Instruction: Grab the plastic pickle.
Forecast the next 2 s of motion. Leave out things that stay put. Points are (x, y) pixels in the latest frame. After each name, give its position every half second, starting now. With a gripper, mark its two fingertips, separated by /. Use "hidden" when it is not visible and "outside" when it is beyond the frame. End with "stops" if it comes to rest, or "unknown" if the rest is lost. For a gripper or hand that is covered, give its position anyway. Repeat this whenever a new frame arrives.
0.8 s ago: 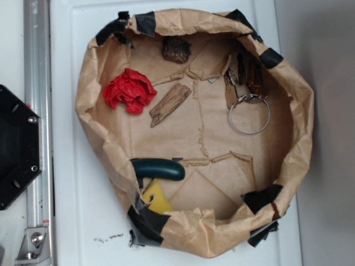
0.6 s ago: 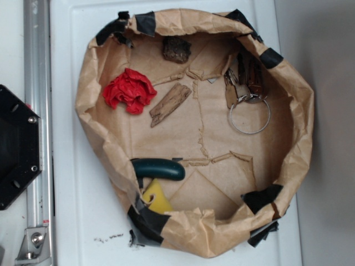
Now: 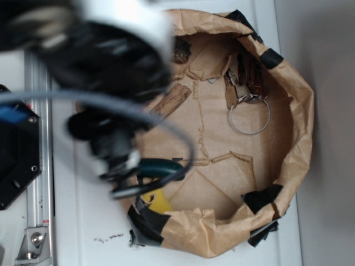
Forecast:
robot's right gripper: (100, 80)/(117, 150) (164, 92)/(187, 139) (144, 138)/(158, 185) (156, 148)/(164, 195) (183, 145)/(183, 181)

